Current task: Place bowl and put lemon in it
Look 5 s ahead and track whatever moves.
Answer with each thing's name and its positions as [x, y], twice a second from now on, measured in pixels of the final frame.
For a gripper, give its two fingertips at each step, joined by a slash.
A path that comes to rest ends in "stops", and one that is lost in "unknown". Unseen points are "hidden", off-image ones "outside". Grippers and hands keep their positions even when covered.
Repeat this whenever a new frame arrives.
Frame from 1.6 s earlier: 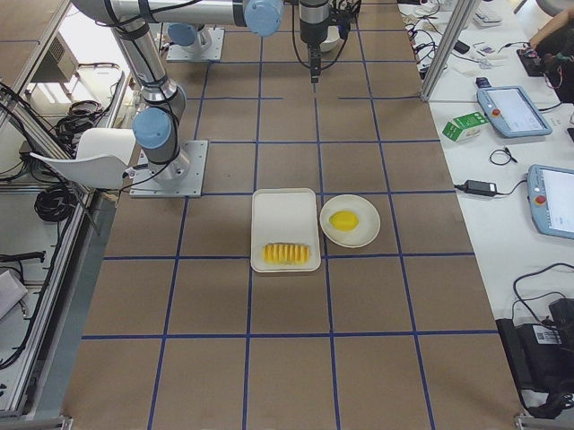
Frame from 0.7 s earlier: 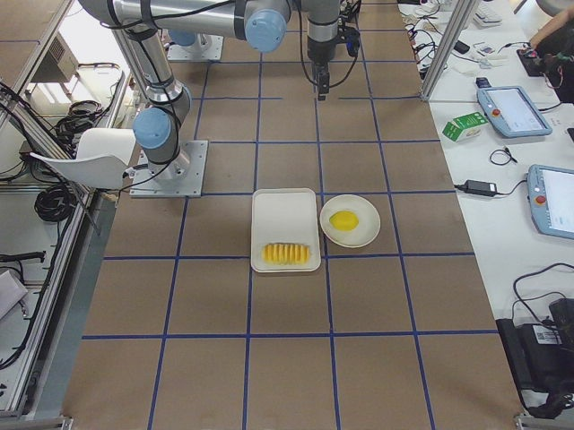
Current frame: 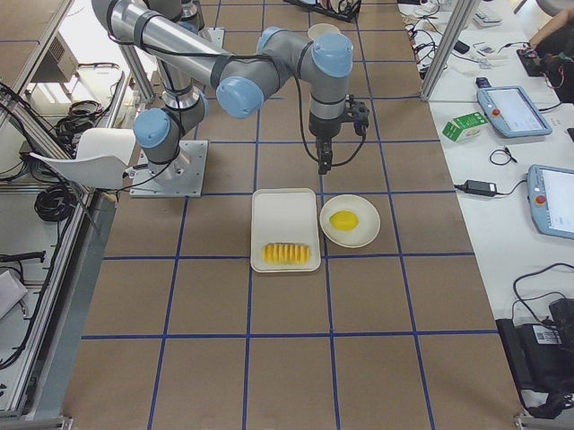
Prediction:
yellow lemon: [343, 220] [343, 220] [343, 220] [343, 220] [343, 217] [333, 193] [315, 156] [309, 128] [308, 96] [307, 72] [310, 71]
white bowl: [324, 38] [324, 38] [324, 38] [324, 38] [324, 38] [326, 37] [329, 35] hidden hidden [318, 86] [318, 88]
left gripper (near arm): [323, 174]/[323, 165] [334, 196]/[333, 184] [345, 218]/[343, 203] [352, 233]/[351, 217] [351, 227]/[350, 214] [338, 201]/[338, 190] [319, 164]/[319, 153] [312, 135]/[312, 125] [310, 103]/[310, 94] [309, 78]/[309, 70] [312, 77]/[312, 69]
right gripper (far arm): outside outside outside [327, 23]/[327, 17] [325, 30]/[325, 25] [326, 31]/[326, 26] [329, 29]/[329, 24] [328, 44]/[328, 40] [323, 63]/[323, 59] [320, 75]/[320, 71] [321, 65]/[321, 59]

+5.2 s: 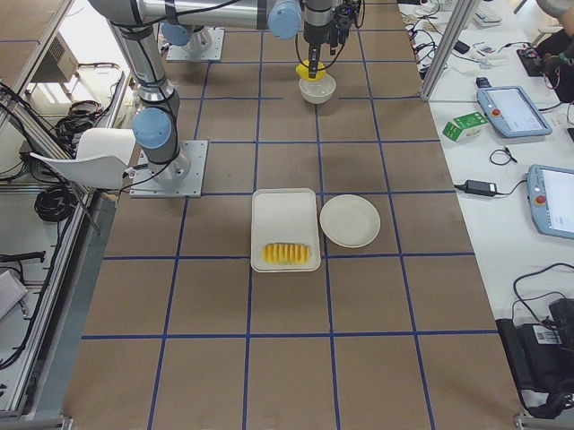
yellow lemon: [311, 71] [318, 72] [322, 75] [320, 82] [318, 89] stops
left gripper (near arm): [313, 77]/[313, 69] [320, 78]/[320, 70] [324, 80]/[324, 72] [323, 86]/[323, 78] [322, 92]/[322, 84] [317, 88]/[317, 80] [311, 83]/[311, 75] [307, 79]/[307, 70] stops
right gripper (far arm): [322, 61]/[322, 55] [325, 37]/[325, 32] [327, 22]/[327, 17] outside outside outside outside outside outside outside outside

